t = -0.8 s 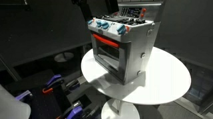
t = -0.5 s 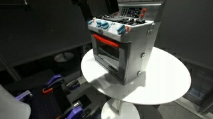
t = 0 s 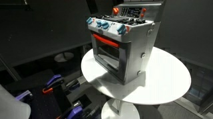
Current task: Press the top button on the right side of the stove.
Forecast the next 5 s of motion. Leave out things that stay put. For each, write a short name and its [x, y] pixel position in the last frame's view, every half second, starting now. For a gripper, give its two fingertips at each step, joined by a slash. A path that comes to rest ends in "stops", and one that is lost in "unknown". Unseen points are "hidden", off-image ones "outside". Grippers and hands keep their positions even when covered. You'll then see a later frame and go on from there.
black robot gripper: [94, 13]/[119, 3] outside outside outside outside [140, 9]/[154, 9] [140, 10]/[152, 10] [142, 11]/[154, 11] [143, 14]/[154, 12] [140, 14]/[152, 13] [137, 13]/[150, 15]

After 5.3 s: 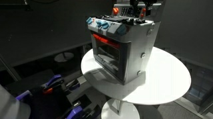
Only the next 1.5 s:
black robot gripper: [135, 13]/[148, 15] [122, 11]/[136, 11] [109, 8]/[124, 8] [97, 6]/[112, 4]

